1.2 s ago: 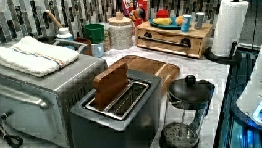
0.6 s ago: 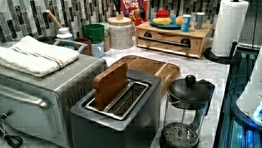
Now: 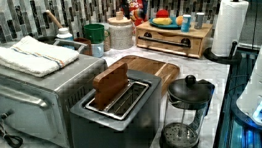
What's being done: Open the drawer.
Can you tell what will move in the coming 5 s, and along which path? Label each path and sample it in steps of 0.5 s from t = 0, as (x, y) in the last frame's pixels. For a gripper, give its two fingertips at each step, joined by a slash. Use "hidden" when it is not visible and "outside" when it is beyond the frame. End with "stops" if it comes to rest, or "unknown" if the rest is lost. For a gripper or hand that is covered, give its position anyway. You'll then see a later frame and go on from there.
wooden drawer with black handle: (172, 38) (172, 38) (172, 38) (172, 38) (172, 38) (172, 38) (172, 38) (172, 38) (172, 38) (171, 39) (168, 42)
black two-finger gripper: (127, 18)/(144, 18) (142, 20)/(151, 13) (147, 23)/(157, 15) (149, 26)/(156, 18) (150, 30)/(157, 22) (155, 38)/(162, 30) (160, 46)/(167, 37) (162, 52)/(169, 43) (161, 55)/(169, 46) (158, 56)/(167, 48) (148, 60)/(158, 52)

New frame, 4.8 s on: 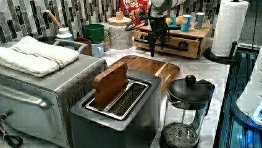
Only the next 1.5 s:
wooden drawer with black handle: (170, 40) (164, 46) (160, 50) (160, 50)
black two-finger gripper: (152, 57)/(162, 49) (141, 64)/(151, 55) (134, 68)/(144, 59) (133, 68)/(144, 59)

